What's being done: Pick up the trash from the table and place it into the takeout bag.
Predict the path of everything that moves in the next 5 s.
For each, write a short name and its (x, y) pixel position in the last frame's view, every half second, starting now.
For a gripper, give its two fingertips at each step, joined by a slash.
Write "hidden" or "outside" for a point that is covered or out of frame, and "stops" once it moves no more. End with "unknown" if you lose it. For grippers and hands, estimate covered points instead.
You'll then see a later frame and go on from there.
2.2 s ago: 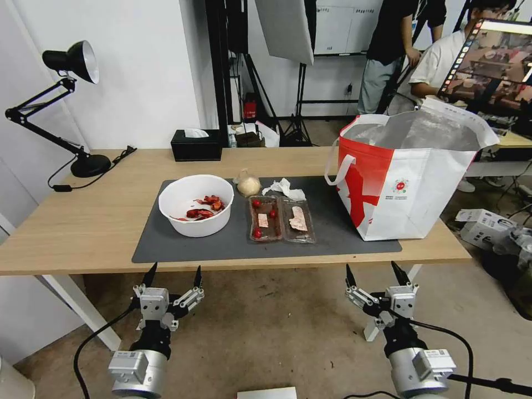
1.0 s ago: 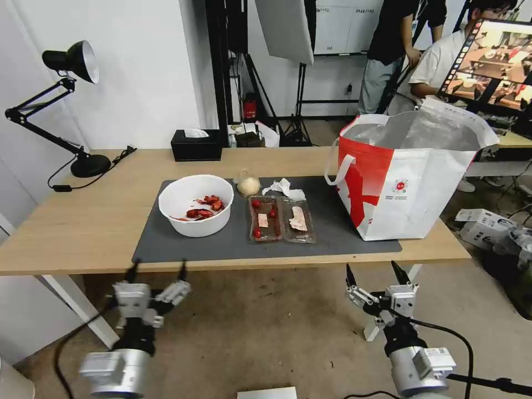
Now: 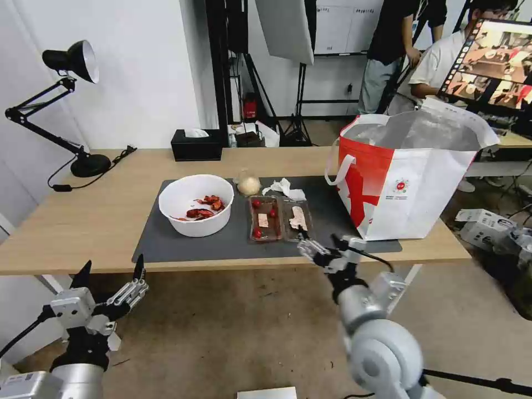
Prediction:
clear plastic clamshell box: (281, 219) (281, 219) (281, 219) (280, 218) (277, 214) (273, 211) (268, 211) (263, 214) stops
robot's left gripper: (88, 265)/(141, 256) (85, 266)/(140, 258) (80, 266)/(136, 258) (81, 265)/(137, 257) (79, 264)/(135, 256) (79, 263)/(135, 255) (75, 262)/(132, 253) (90, 262)/(143, 253) (154, 260)/(197, 255) (199, 255)/(238, 253) (220, 235)/(255, 234)
robot's right gripper: (332, 236)/(299, 226) (288, 244)/(272, 216) (289, 244)/(277, 215) (290, 244)/(279, 214) (290, 243)/(281, 212) (290, 233)/(278, 206) (285, 223)/(259, 208) (299, 205)/(271, 199) (281, 183)/(270, 185) (264, 196)/(264, 196) (259, 203)/(259, 203)

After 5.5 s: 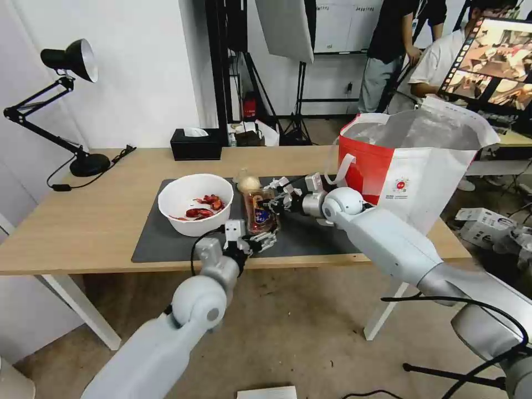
clear plastic clamshell box: (261, 213) (262, 212) (262, 212) (264, 213) (267, 213) (265, 210) (260, 185) (306, 131) (367, 90) (399, 92) hidden
robot's left gripper: (244, 225)/(276, 224) (244, 220)/(274, 219) (244, 223)/(274, 222) (254, 223)/(268, 223) (263, 225)/(263, 225) (259, 221)/(259, 221) (252, 203)/(252, 203) (295, 136)/(295, 136) (363, 94)/(363, 94) (392, 104)/(392, 104) (382, 111)/(395, 118)
robot's right gripper: (259, 203)/(259, 204) (260, 206)/(260, 206) (260, 206)/(260, 206) (262, 206)/(262, 206) (264, 204)/(264, 204) (279, 194)/(278, 195) (324, 217)/(308, 228) (344, 258)/(313, 278) (350, 260)/(318, 276) (357, 257)/(324, 272) (356, 256)/(323, 270)

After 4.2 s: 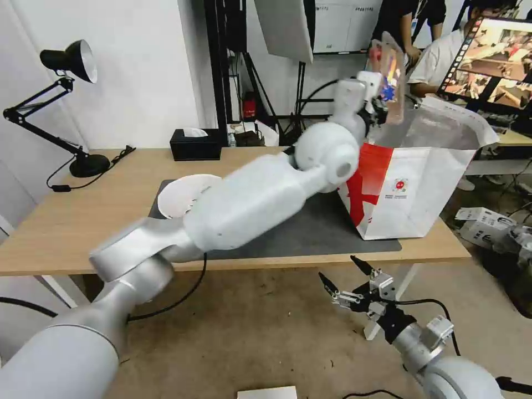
clear plastic clamshell box: (387, 80) (407, 100) hidden hidden hidden hidden hidden hidden hidden hidden hidden
robot's left gripper: (377, 96)/(377, 96) (392, 113)/(393, 114) (372, 99)/(394, 108) (253, 119)/(292, 123) (123, 161)/(171, 163) (82, 249)/(138, 246) (106, 264)/(159, 260) (112, 259)/(164, 254) (123, 257)/(175, 252) (118, 257)/(171, 252) (117, 256)/(170, 250)
robot's right gripper: (352, 258)/(320, 274) (359, 258)/(326, 273) (354, 254)/(322, 268) (360, 242)/(327, 253) (371, 244)/(334, 254) (391, 245)/(348, 253) (401, 254)/(357, 258) (401, 245)/(357, 247) (354, 211)/(321, 216) (302, 172)/(273, 176) (297, 174)/(270, 177)

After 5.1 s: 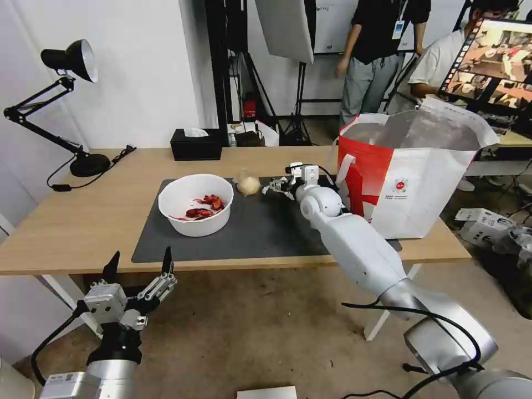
crumpled white tissue: (284, 189) (284, 189) (283, 188) (282, 184) (294, 160) (332, 89) (379, 97) hidden hidden hidden hidden
robot's right gripper: (298, 177)/(272, 180) (294, 181)/(272, 183) (294, 188)/(275, 189) (289, 189)/(283, 190) (284, 153)/(284, 153) (311, 69)/(311, 69) (407, 99)/(407, 99) (416, 128)/(400, 126) (427, 111)/(387, 109) (392, 146)/(349, 151) (409, 219)/(365, 224)

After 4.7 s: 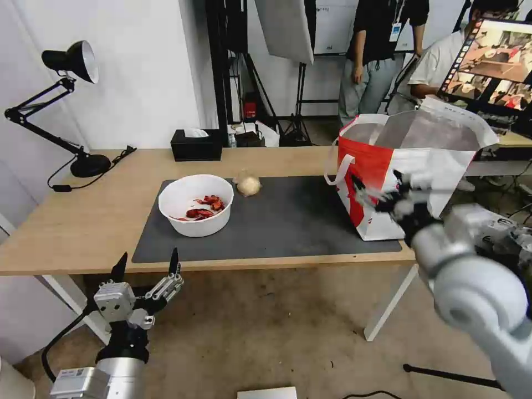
robot's right gripper: (399, 178)/(357, 182) (423, 229)/(376, 234) (431, 237)/(383, 239) (428, 239)/(381, 240) (394, 216)/(354, 218) (329, 175)/(298, 180) (288, 152)/(260, 156) (266, 155)/(241, 160) (262, 174)/(238, 179) (263, 181)/(243, 185) (257, 185)/(249, 187)

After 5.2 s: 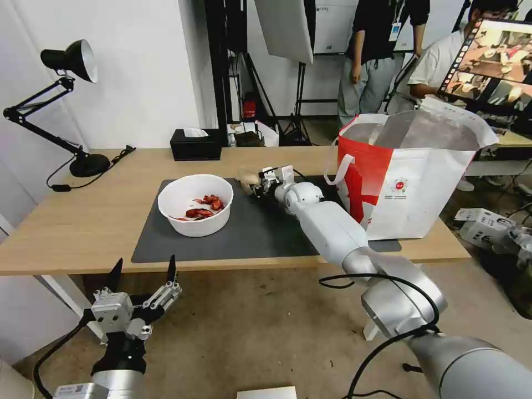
round bun in plastic wrap: (250, 182) (254, 164) (285, 105) (365, 76) (396, 112) hidden hidden hidden hidden hidden hidden
robot's left gripper: (119, 263)/(173, 257) (119, 261)/(173, 255) (121, 257)/(175, 252) (124, 254)/(177, 249) (128, 252)/(180, 248) (127, 253)/(180, 249) (127, 254)/(180, 250) (127, 254)/(180, 249) (130, 254)/(183, 249) stops
robot's right gripper: (255, 185)/(251, 186) (255, 160)/(253, 161) (291, 104)/(289, 104) (376, 77)/(374, 77) (410, 123)/(403, 123) (423, 124)/(394, 123) (433, 115)/(391, 117) (433, 150)/(386, 154) (437, 229)/(390, 229) (436, 244)/(388, 243) (436, 245)/(388, 243)

